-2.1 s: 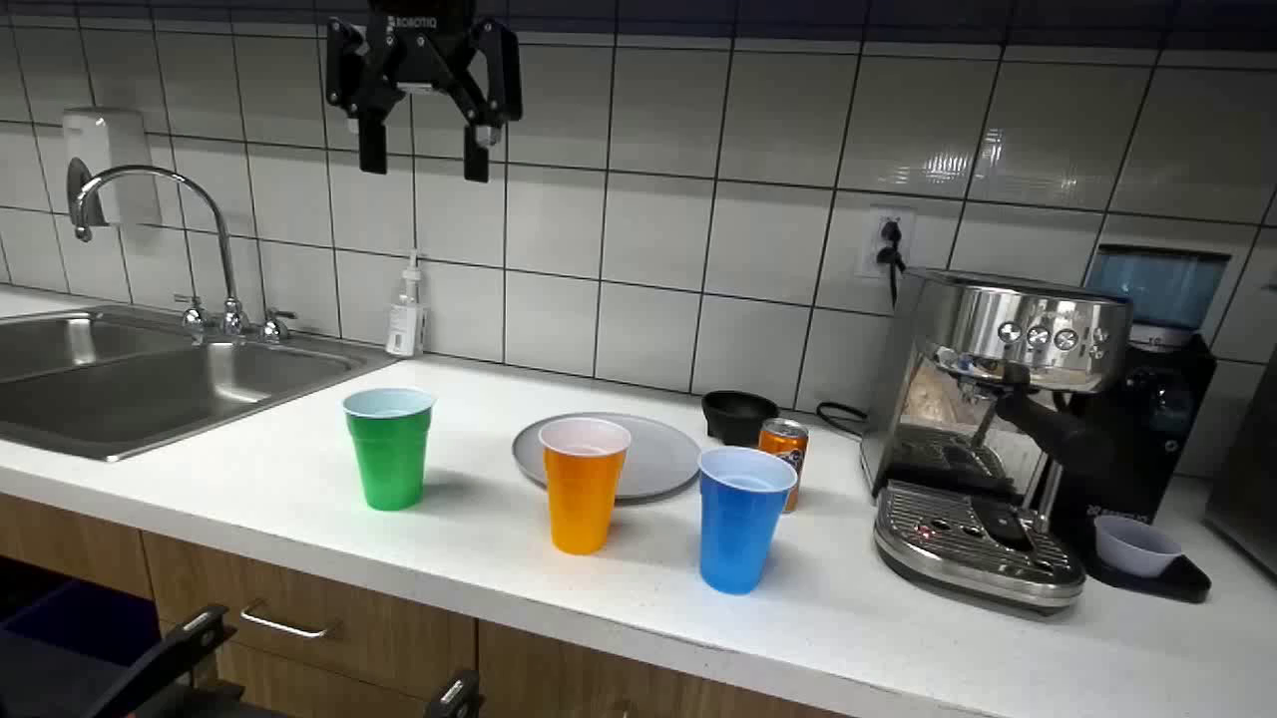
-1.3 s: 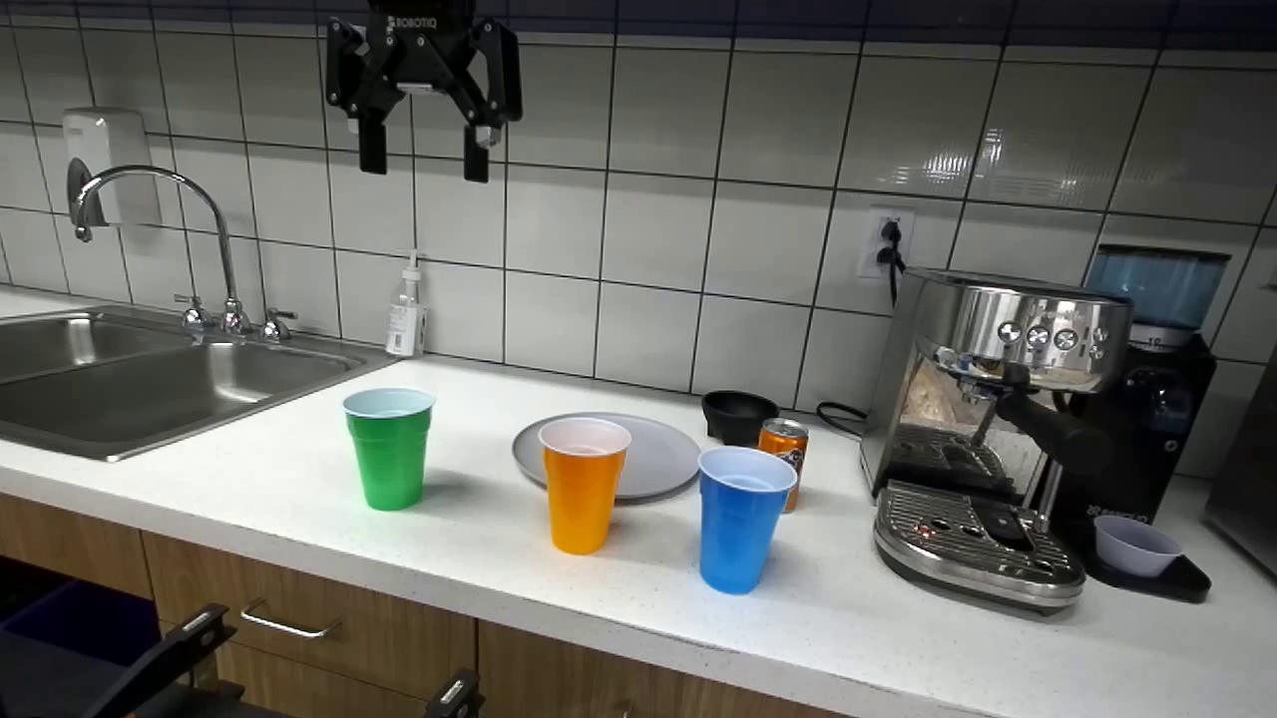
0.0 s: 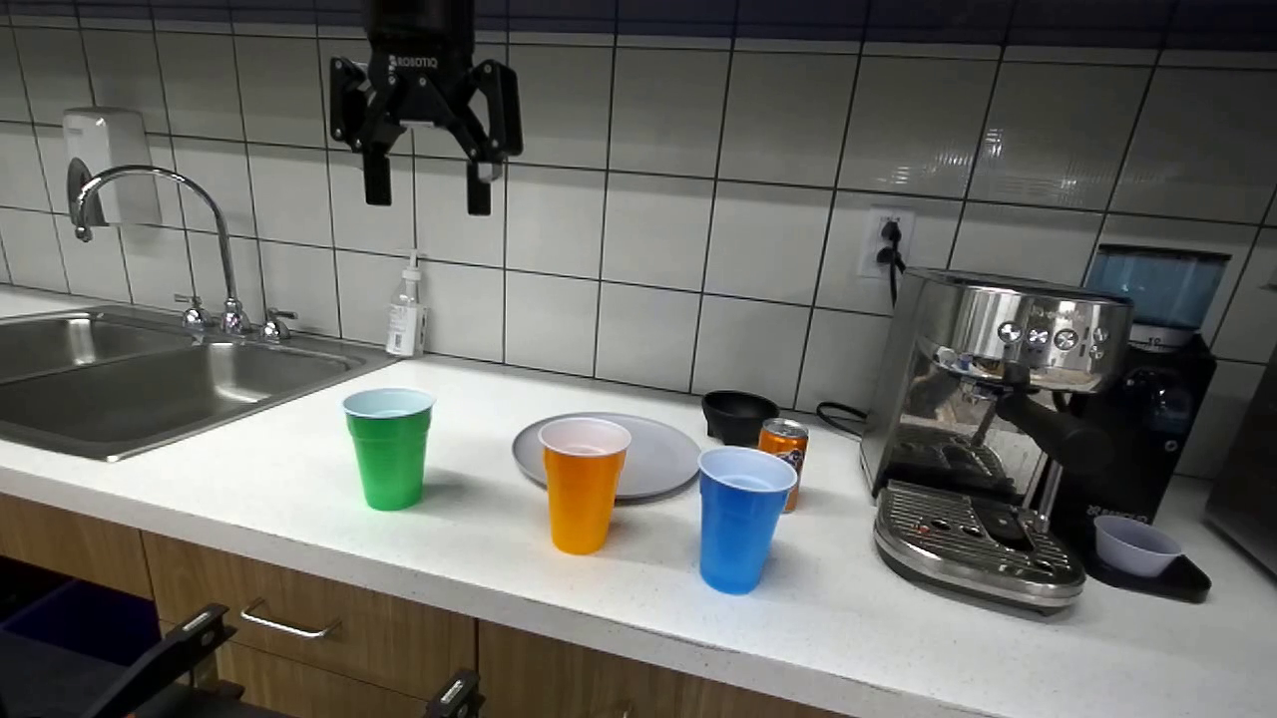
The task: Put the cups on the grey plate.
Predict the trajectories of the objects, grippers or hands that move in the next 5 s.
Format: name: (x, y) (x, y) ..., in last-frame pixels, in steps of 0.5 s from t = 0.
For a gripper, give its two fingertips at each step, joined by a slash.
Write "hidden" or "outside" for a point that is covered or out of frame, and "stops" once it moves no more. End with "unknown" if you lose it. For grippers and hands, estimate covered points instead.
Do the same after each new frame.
gripper: (480, 214)/(384, 205) (467, 262)/(370, 252) (454, 294)/(356, 284) (458, 317)/(363, 307) (443, 363)/(350, 354) (444, 394)/(355, 385) (458, 399)/(375, 390) (465, 402)/(389, 393) (464, 411)/(390, 402) (452, 421)/(404, 415) (430, 421)/(425, 421)

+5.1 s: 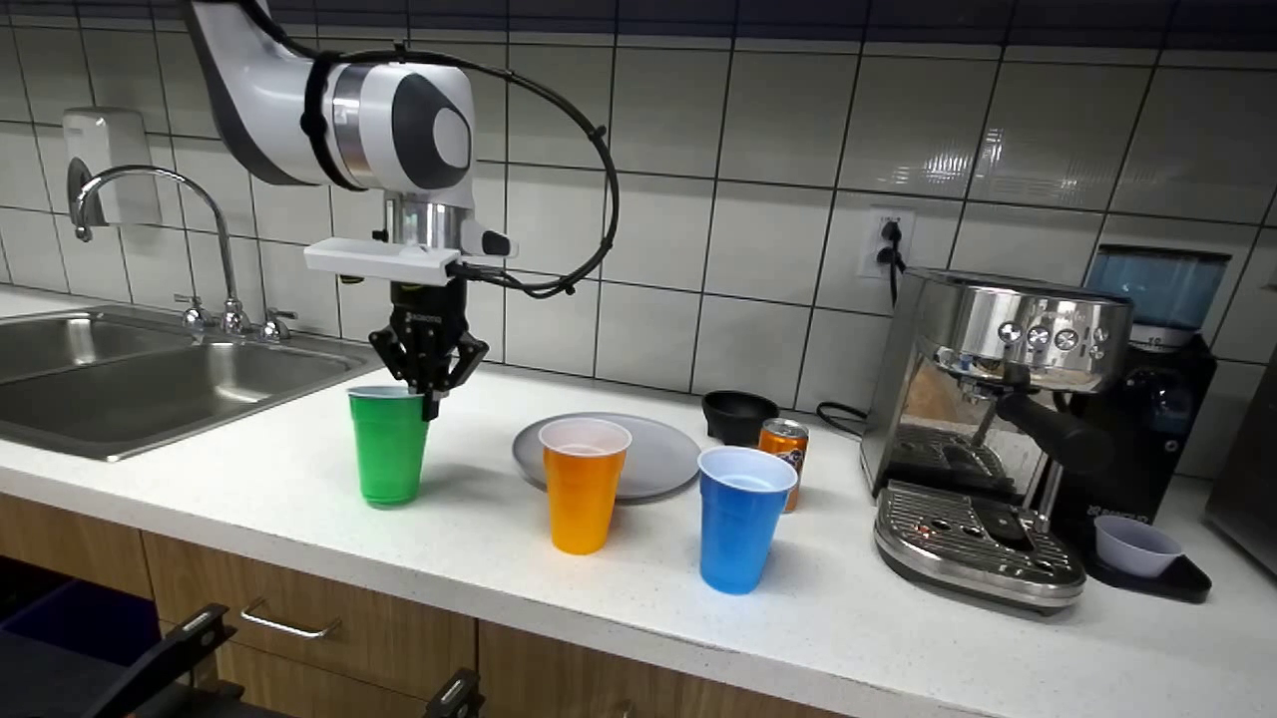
green plastic cup: (389, 445) (403, 413) (417, 381) (471, 371) (521, 368) (549, 385) (553, 395) (555, 403) (559, 412) stops
gripper: (430, 420)/(426, 420) (428, 406)/(425, 405) (453, 363)/(450, 363) (502, 345)/(500, 344) (546, 356)/(544, 356) (573, 374)/(571, 373) (572, 384)/(570, 383) (570, 389)/(568, 388) (579, 392)/(564, 383) (589, 389)/(554, 370) (591, 383)/(556, 362)

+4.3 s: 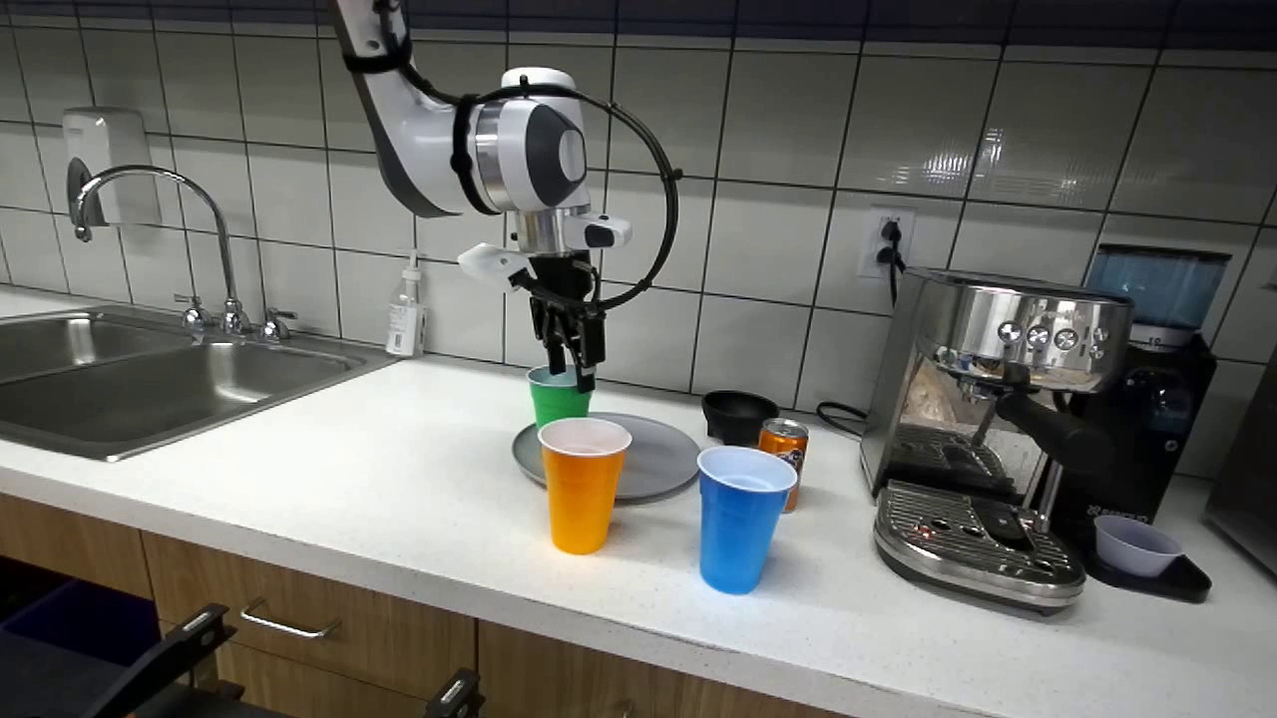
gripper: (587, 391)/(557, 375) (588, 388)/(553, 368) (597, 363)/(562, 340) (595, 354)/(558, 330) (591, 355)/(551, 330) (588, 364)/(549, 338) (586, 391)/(549, 362) (584, 412)/(547, 383) (587, 427)/(549, 398) (587, 432)/(549, 406) (587, 442)/(549, 417)

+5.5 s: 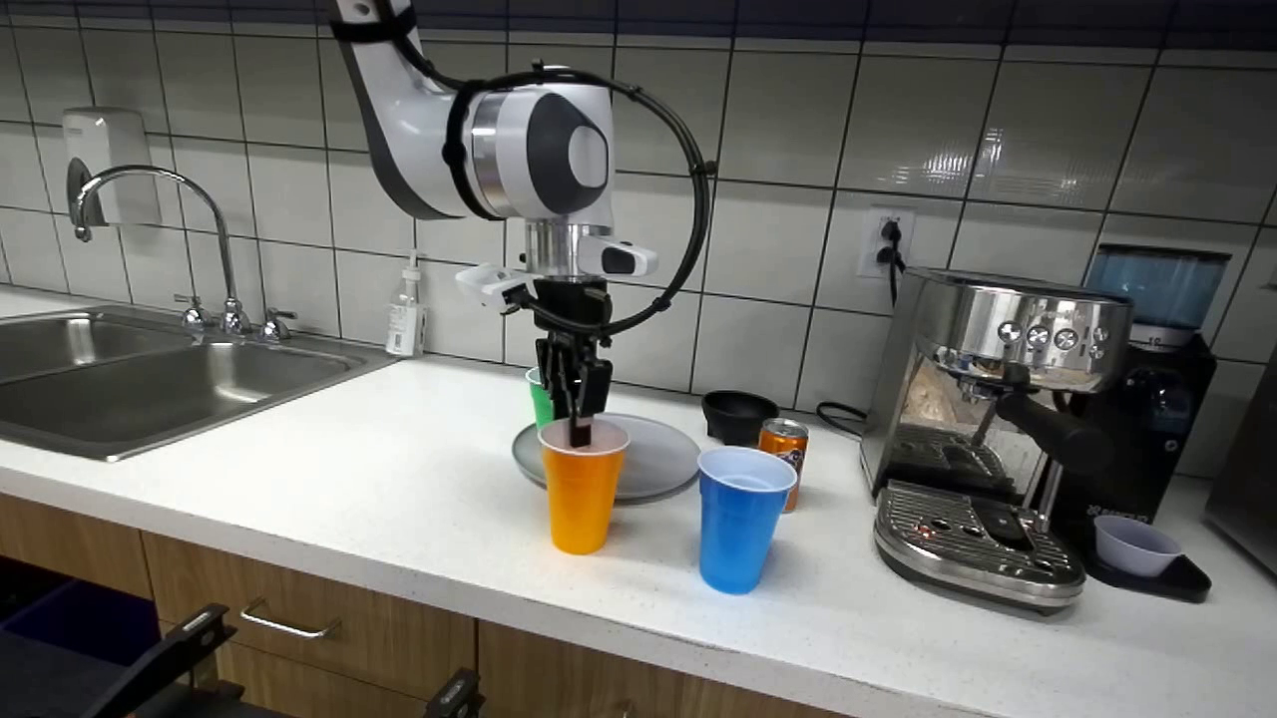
orange plastic cup: (583, 483) (588, 477) (594, 464) (599, 445) (611, 415) (626, 401) stops
gripper: (581, 446)/(561, 432) (579, 439)/(576, 437) (587, 428)/(585, 427) (593, 408)/(591, 407) (605, 381)/(603, 379) (621, 369)/(620, 368) (622, 368)/(621, 367) (625, 365)/(623, 364) (629, 369)/(628, 368) (633, 375)/(625, 367) (639, 367)/(620, 349)

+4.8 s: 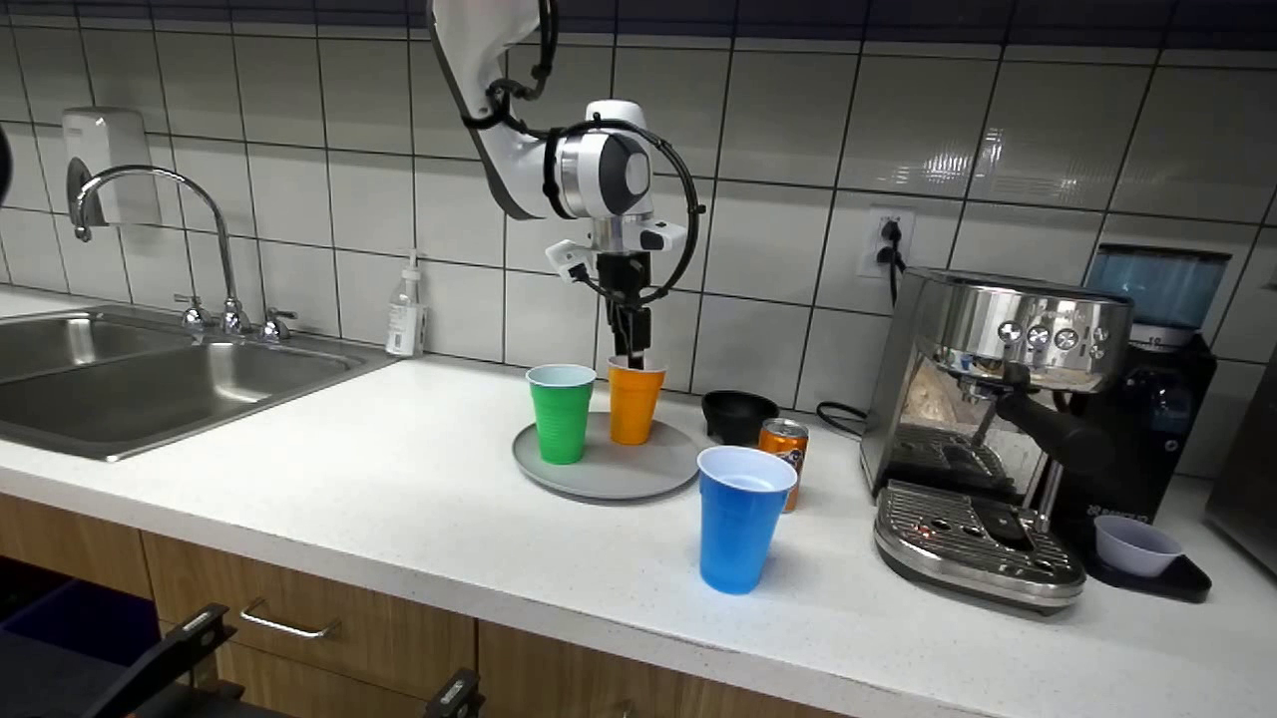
gripper: (637, 372)/(622, 358) (642, 358)/(622, 339) (658, 359)/(638, 340) (679, 377)/(659, 356) (695, 399)/(674, 376) (719, 421)/(699, 397) (748, 445)/(730, 417) (766, 492)/(748, 459) (761, 511)/(745, 475) (757, 517)/(742, 481) (754, 526)/(741, 494)

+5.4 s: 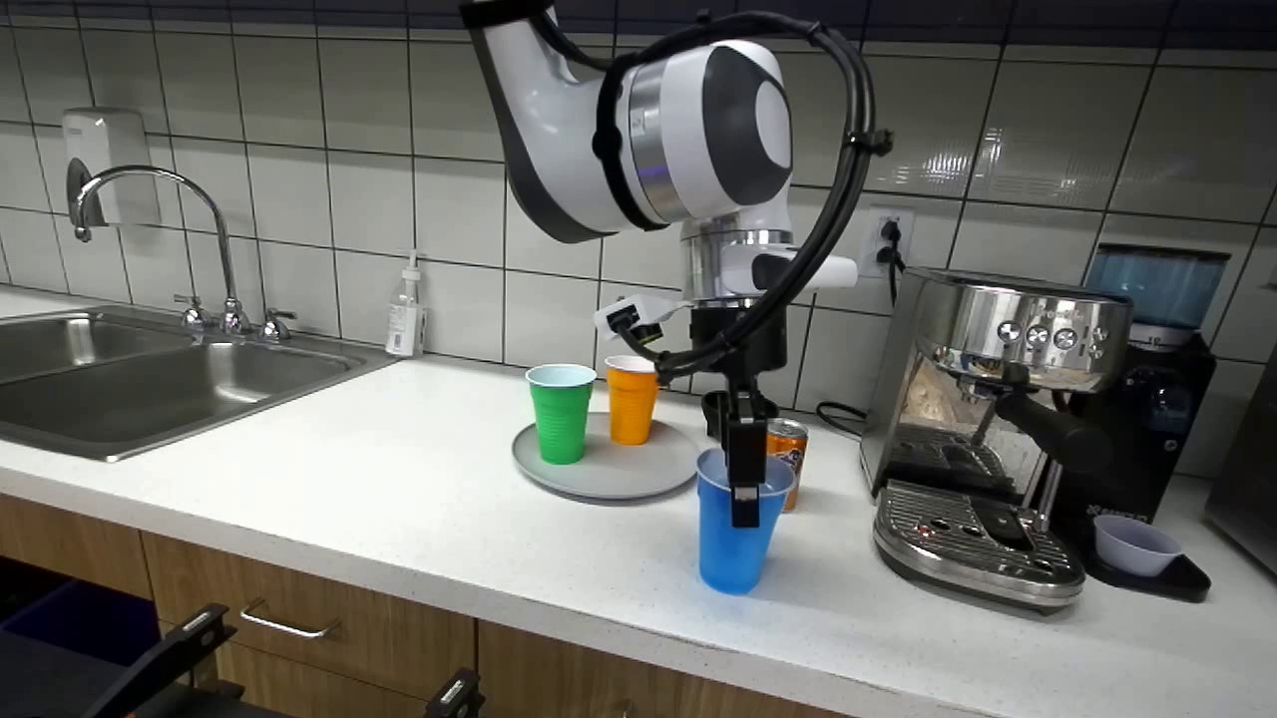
blue plastic cup: (738, 519) (740, 525) (716, 509) (691, 469) (661, 443) (642, 430) (636, 429) stops
gripper: (749, 528)/(743, 513) (749, 507)/(748, 505) (728, 485)/(727, 483) (701, 445)/(700, 443) (672, 418)/(671, 417) (648, 402)/(647, 401) (641, 402)/(640, 400) (640, 406)/(639, 404) (640, 415)/(637, 411) (648, 410)/(636, 390) (652, 393)/(634, 365)

